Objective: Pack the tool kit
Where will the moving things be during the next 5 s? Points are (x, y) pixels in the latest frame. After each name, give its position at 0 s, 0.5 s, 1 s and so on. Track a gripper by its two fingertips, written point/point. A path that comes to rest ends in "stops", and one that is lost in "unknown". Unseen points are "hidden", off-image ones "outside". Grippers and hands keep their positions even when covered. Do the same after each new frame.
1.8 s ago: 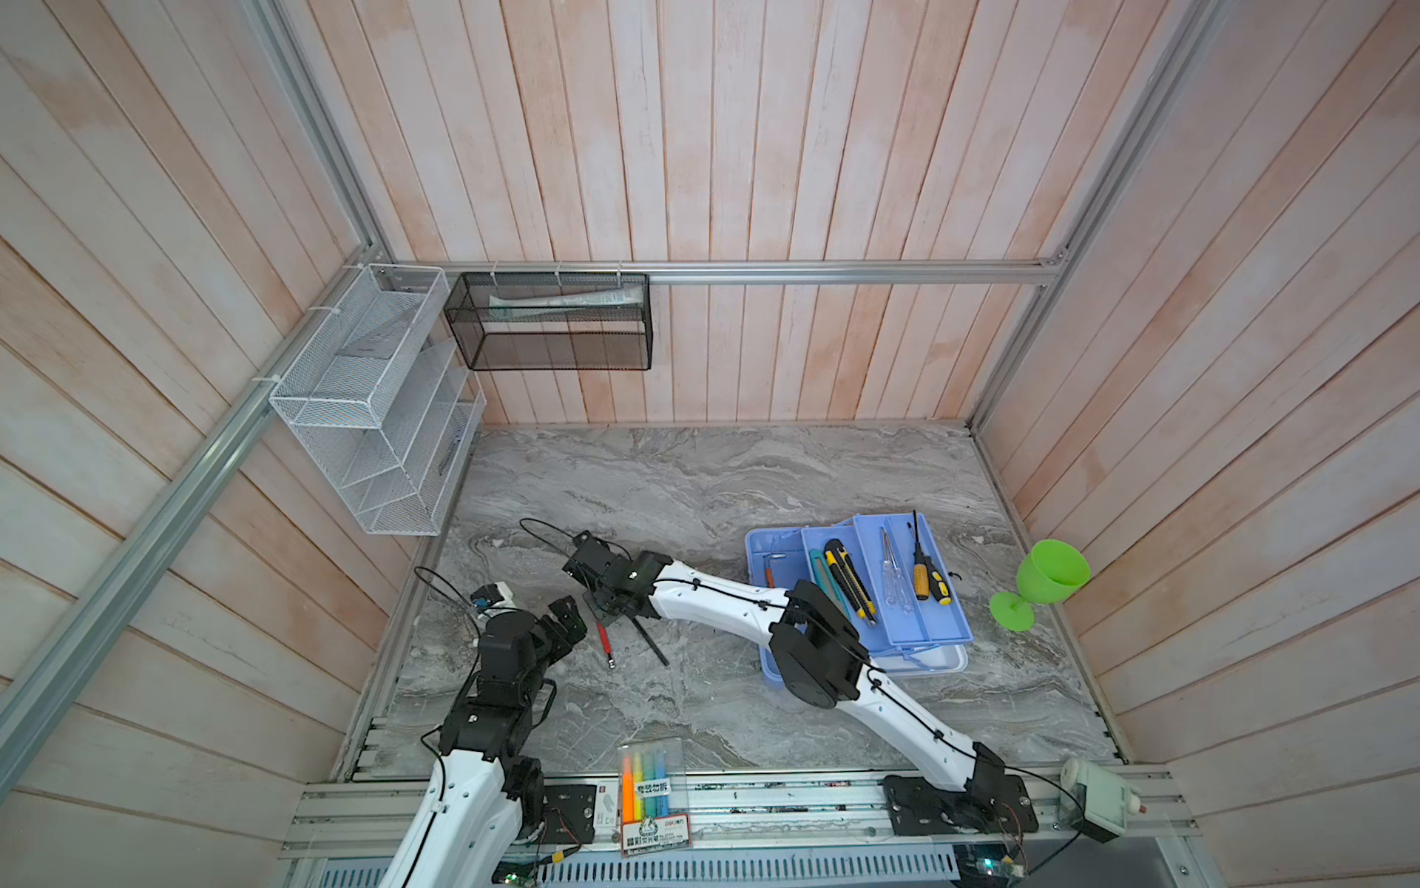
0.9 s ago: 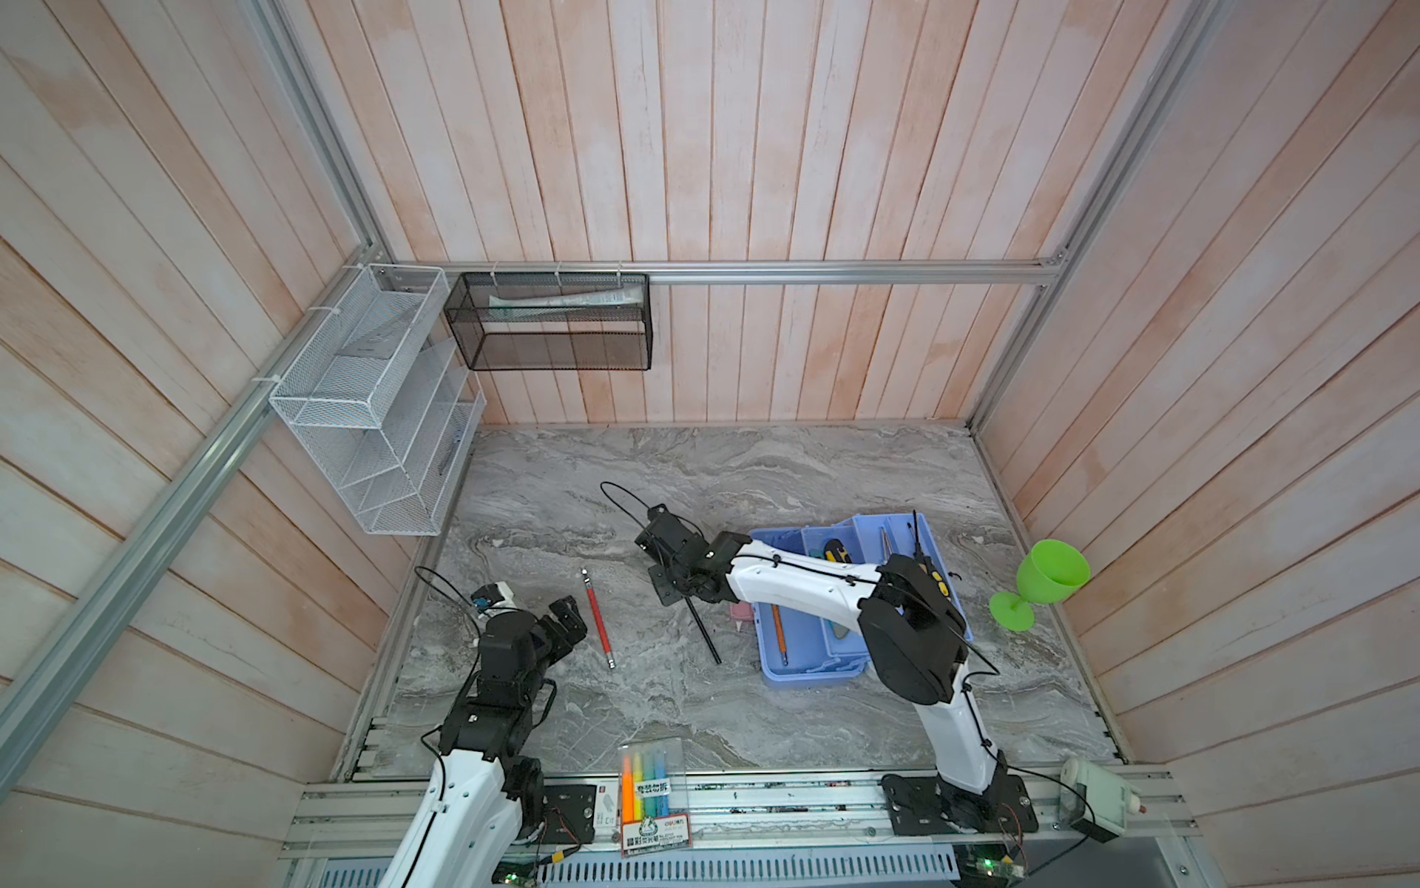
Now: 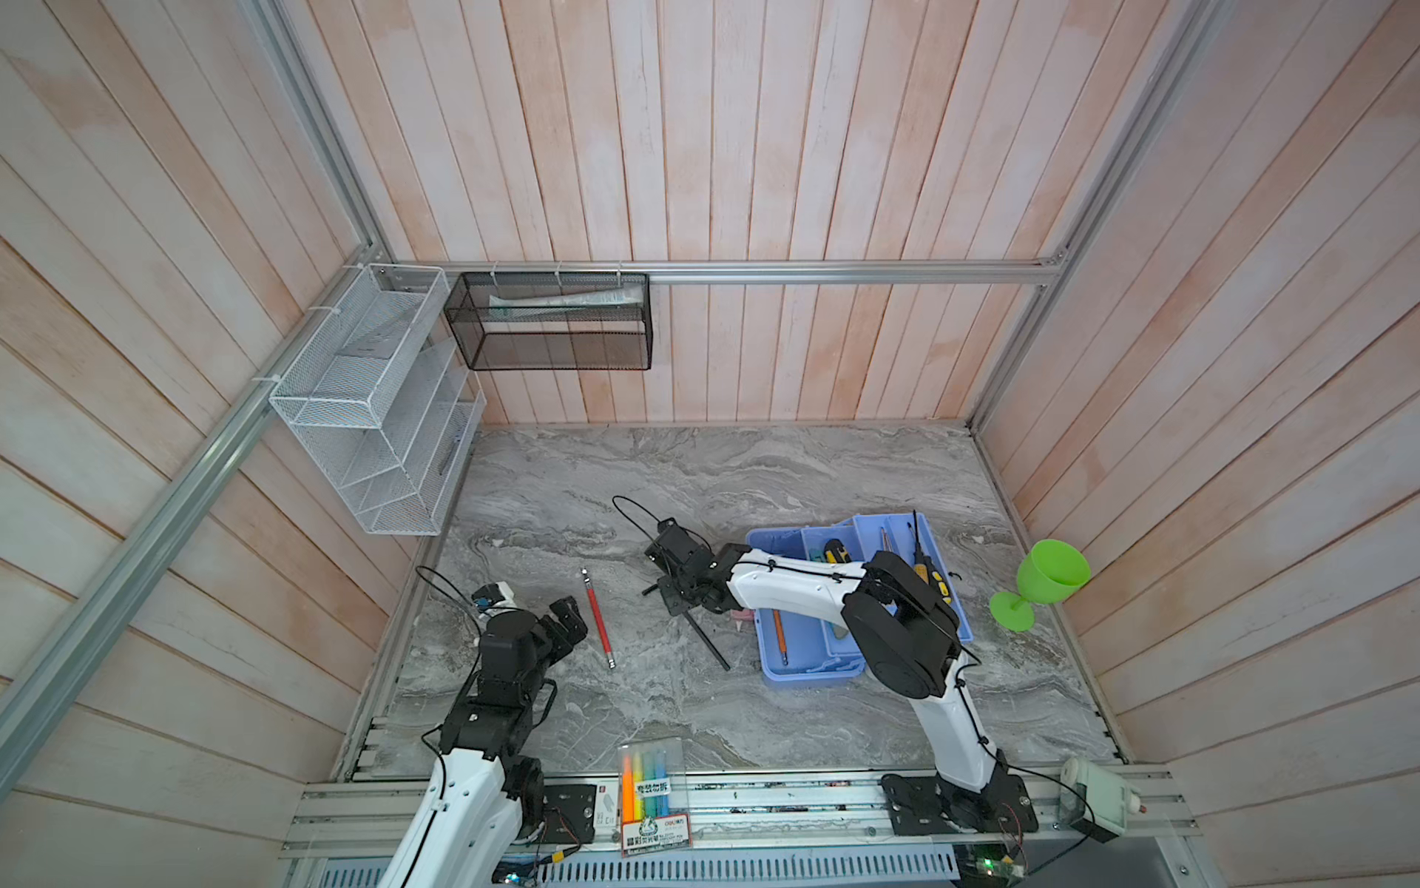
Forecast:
robot's right gripper: (680, 585)/(681, 584) (671, 593)/(682, 587) (668, 609)/(681, 600) (673, 615)/(682, 609) (672, 609)/(673, 608) (676, 609)/(677, 608) (690, 597)/(691, 597) (693, 605)/(694, 605) (686, 607)/(687, 606) (673, 605)/(685, 598) (663, 602)/(675, 593)

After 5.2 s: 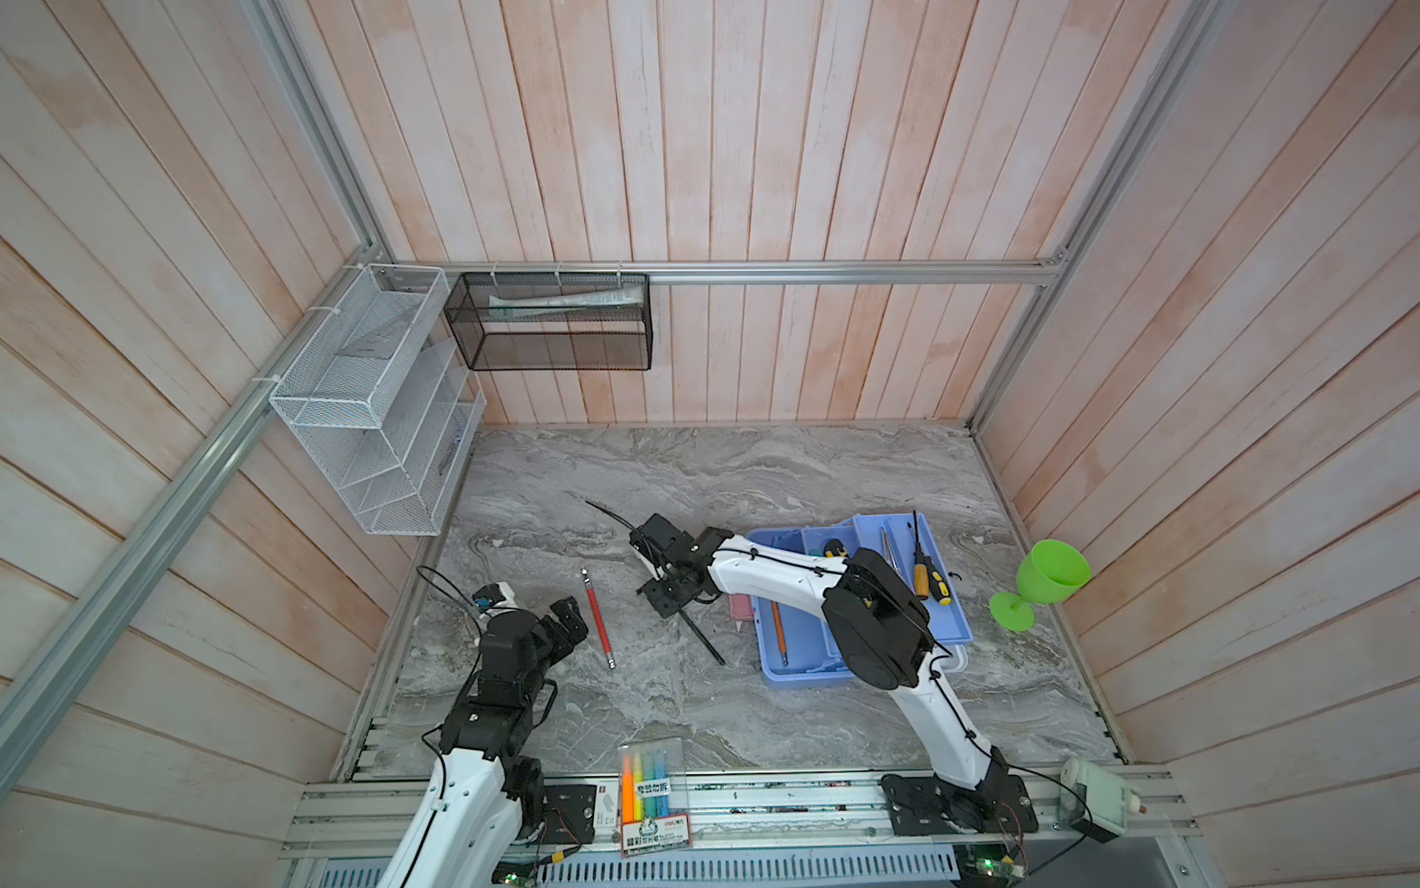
black hex key: (686, 619) (686, 619) (686, 619) (702, 606) (718, 593) (734, 579) (700, 568) (686, 564) stops
robot's right gripper: (658, 598)/(670, 590) (659, 596)/(663, 592) (659, 593)/(660, 592) (681, 595)/(682, 594) (716, 578)/(717, 578) (741, 555)/(742, 554) (756, 534)/(757, 534) (691, 574)/(709, 557) (685, 576)/(701, 557) (687, 574)/(695, 564) (691, 568)/(692, 567)

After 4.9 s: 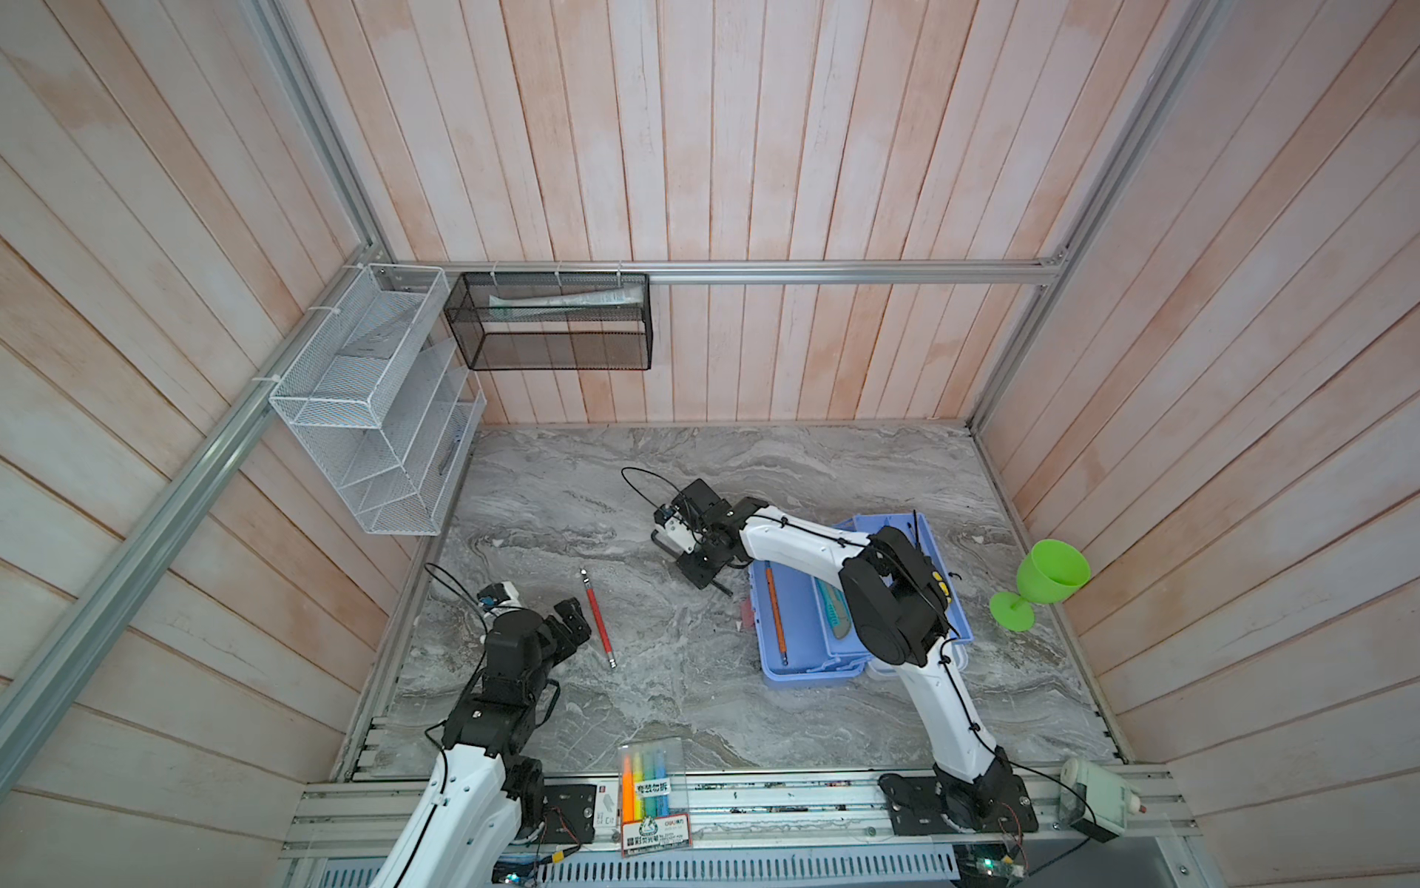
black hex key: (686, 564) (697, 562) (694, 579) (692, 593) (695, 591) (698, 591) (711, 580) (769, 590) (795, 609) stops
robot's left gripper: (530, 632)/(576, 603) (531, 632)/(576, 602) (530, 632)/(576, 602) (530, 631)/(576, 602) (530, 631)/(576, 602) (530, 631)/(576, 602) (530, 630)/(576, 601) (531, 630)/(576, 601) (550, 632)/(594, 605) (578, 629)/(622, 607) (594, 632)/(638, 611)
robot's right gripper: (691, 569)/(692, 568) (699, 565)/(700, 565) (698, 561)/(706, 554) (683, 598)/(697, 584) (683, 588)/(688, 582) (685, 585)/(686, 584) (690, 564)/(691, 564) (758, 560)/(759, 559) (784, 579)/(786, 579) (790, 587)/(791, 586) (784, 589)/(795, 587)

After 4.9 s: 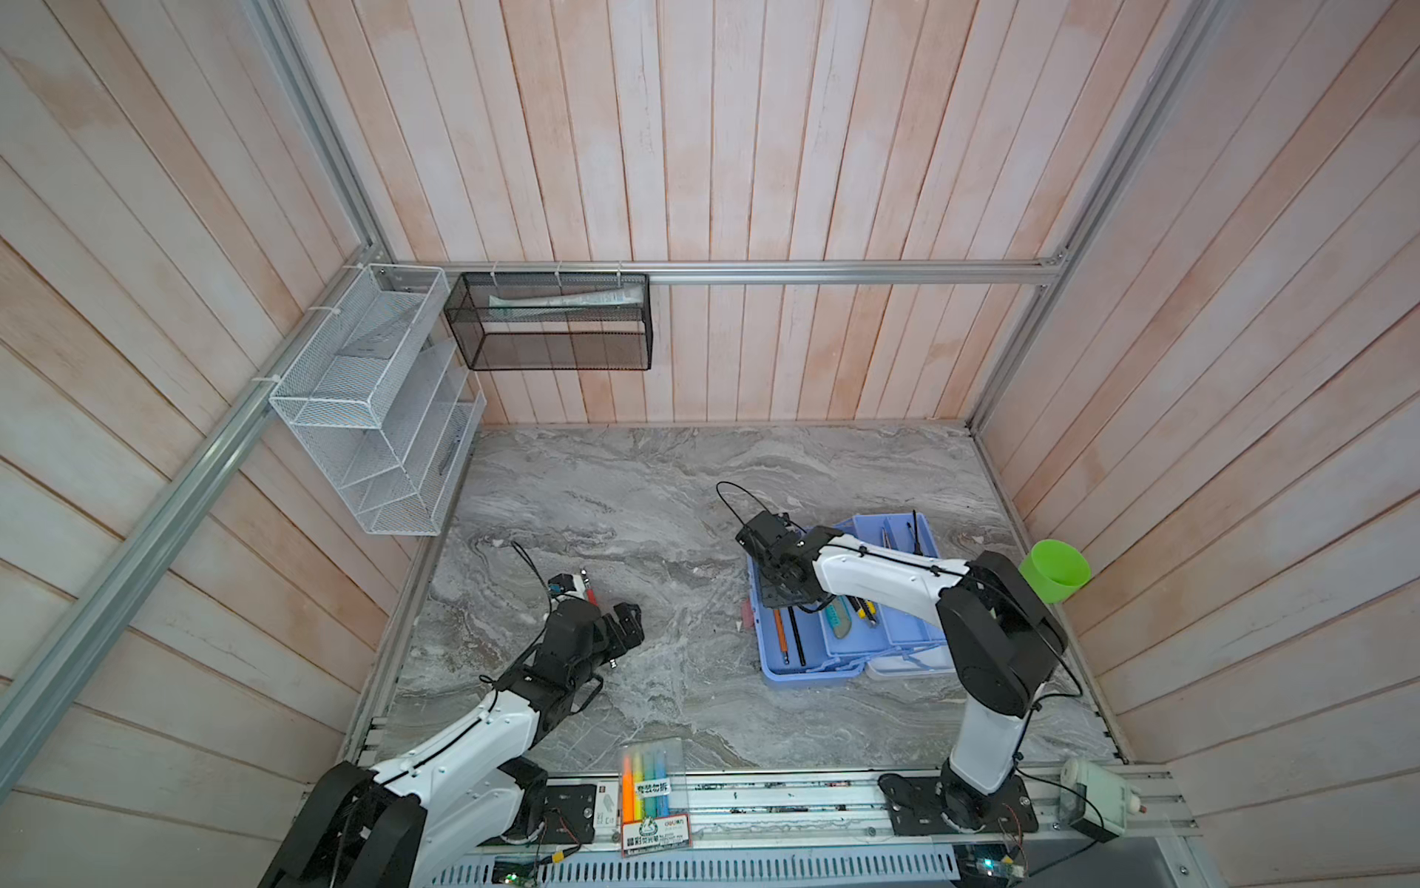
red-handled hex key: (597, 619) hidden (606, 619) (606, 619) (606, 619) (622, 616) (683, 576) (733, 567) (768, 581) (801, 595) (806, 602)
robot's left gripper: (593, 630)/(638, 609) (608, 633)/(653, 614) (559, 596)/(605, 569) (486, 627)/(532, 586) (487, 628)/(533, 588) (506, 617)/(550, 581) (537, 597)/(580, 570) (597, 589)/(642, 576) (601, 588)/(647, 578) (627, 590)/(672, 587) (709, 572)/(757, 576)
robot's right gripper: (785, 588)/(793, 587) (767, 563)/(787, 559) (661, 591)/(681, 577) (595, 630)/(615, 615) (596, 623)/(608, 615) (603, 616)/(605, 615) (670, 571)/(673, 570) (766, 565)/(768, 564) (766, 575)/(767, 575) (778, 553)/(782, 553) (865, 526)/(883, 529)

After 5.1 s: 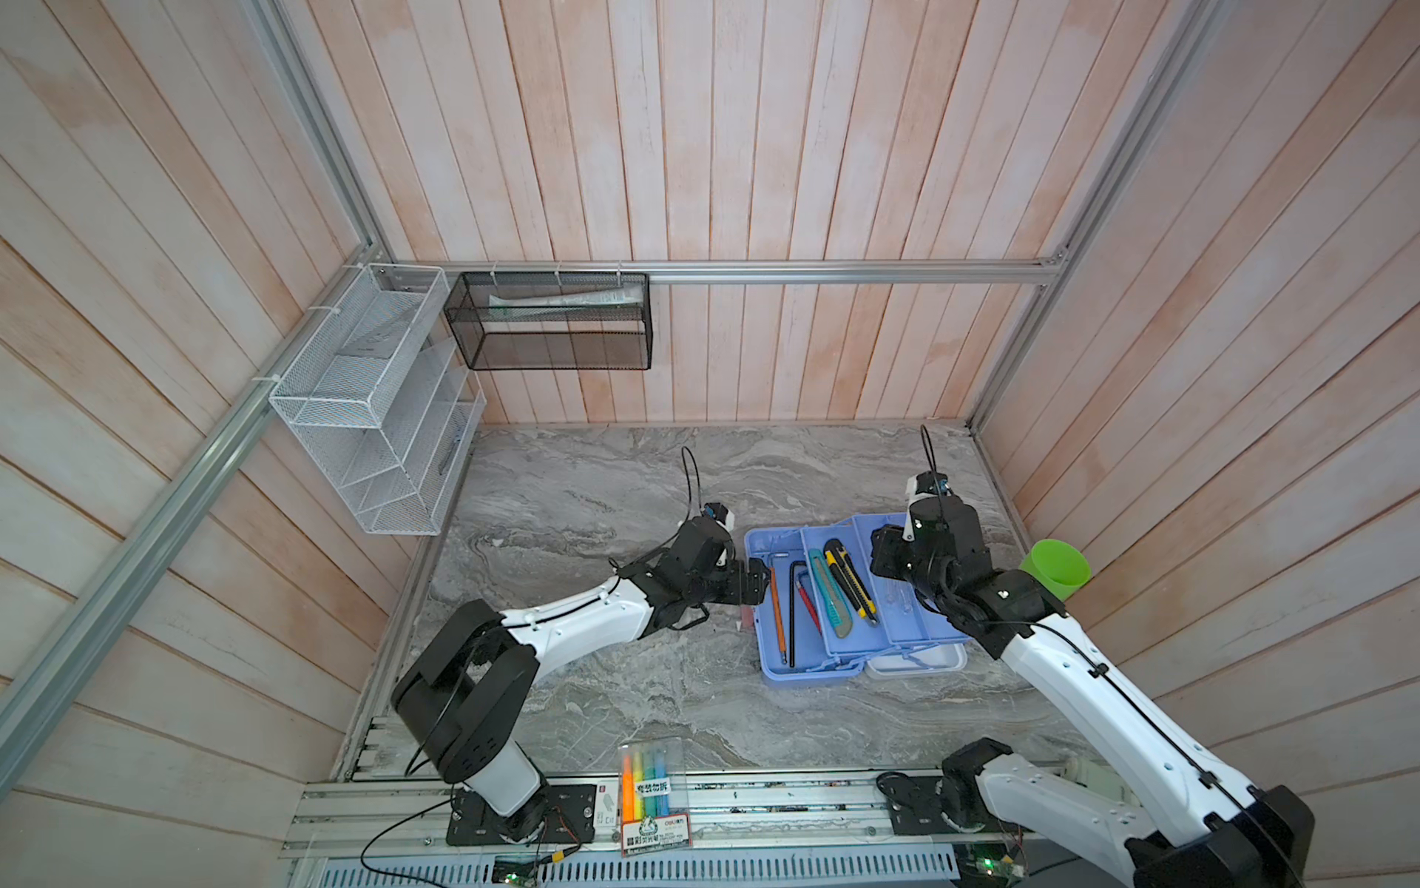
black hex key: (792, 615) (792, 615) (752, 615) (699, 617) (686, 617) (686, 617) (684, 618) (680, 619) (677, 622) hidden hidden
blue toolbox with white lid: (854, 599) (854, 599) (807, 603) (754, 605) (741, 606) (741, 606) (739, 607) (735, 608) (733, 605) (720, 602) (709, 606)
robot's left gripper: (720, 572)/(769, 576) (713, 589)/(763, 592) (669, 597)/(717, 595) (605, 590)/(650, 587) (617, 587)/(630, 585) (640, 598)/(641, 598) stops
robot's right gripper: (874, 532)/(892, 536) (884, 538)/(904, 542) (904, 538)/(924, 543) (900, 562)/(917, 569) (863, 589)/(866, 590) (827, 602)/(828, 602) (822, 592)/(822, 592) (824, 590)/(824, 591) (818, 566)/(818, 567) (759, 552)/(759, 552) (657, 548)/(658, 548)

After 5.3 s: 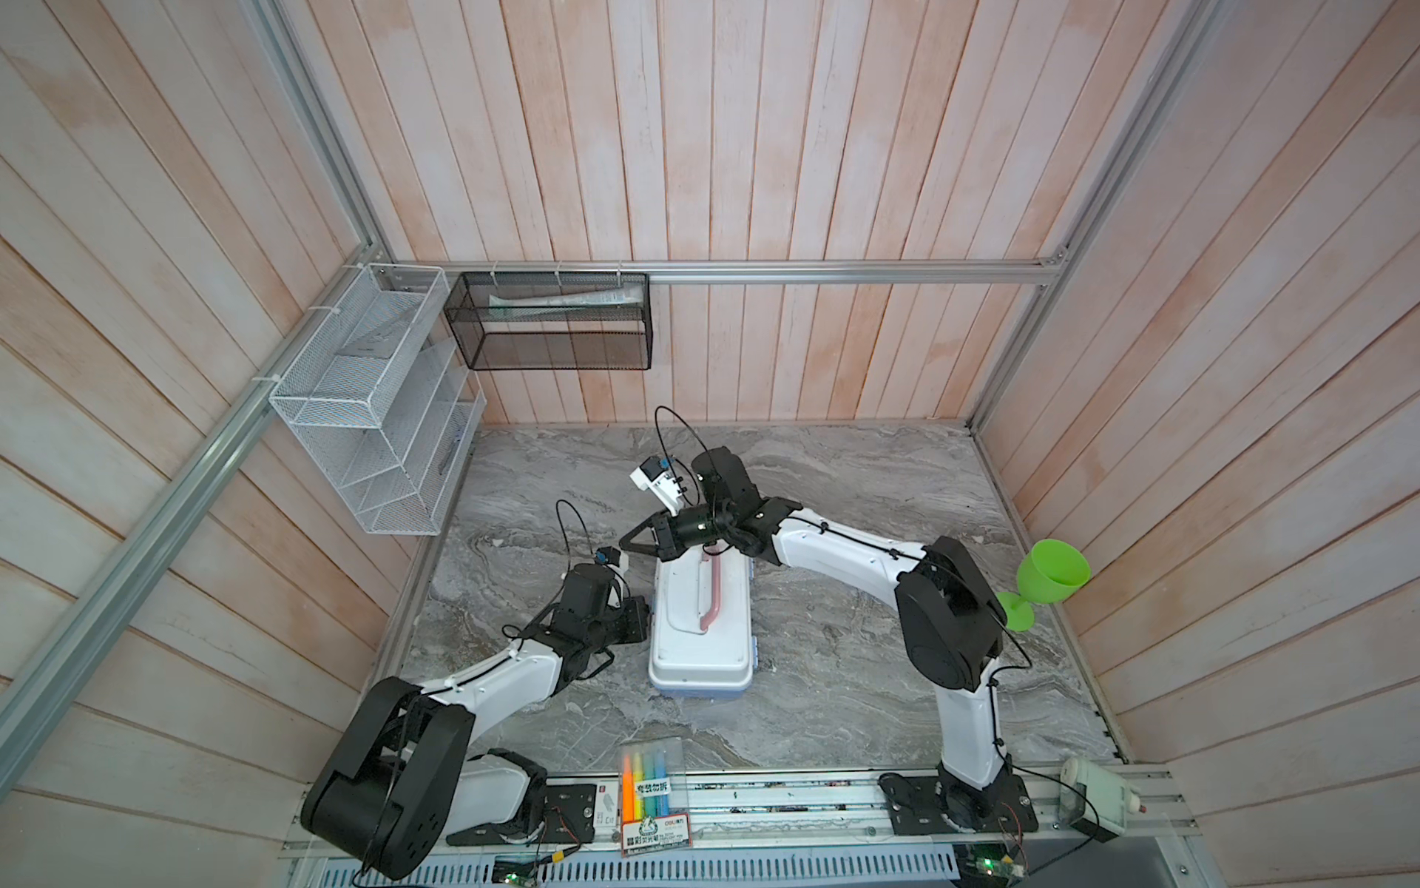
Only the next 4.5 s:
blue toolbox with white lid: (701, 608) (701, 608) (701, 608) (701, 608) (701, 608) (731, 608) (741, 608) stops
robot's left gripper: (648, 610)/(648, 610) (628, 587)/(635, 586) (621, 592)/(625, 591) (620, 592)/(626, 590) (651, 604)/(661, 602) (685, 615)/(690, 615) (645, 604)/(688, 601) (632, 629)/(681, 631) (649, 636)/(697, 647) (656, 640)/(704, 656)
robot's right gripper: (620, 545)/(621, 545) (727, 511)/(728, 511) (725, 553)/(726, 552) (675, 549)/(676, 549) (682, 552)/(683, 551) (737, 538)/(753, 532) (755, 561)/(777, 550) (750, 551)/(771, 541) stops

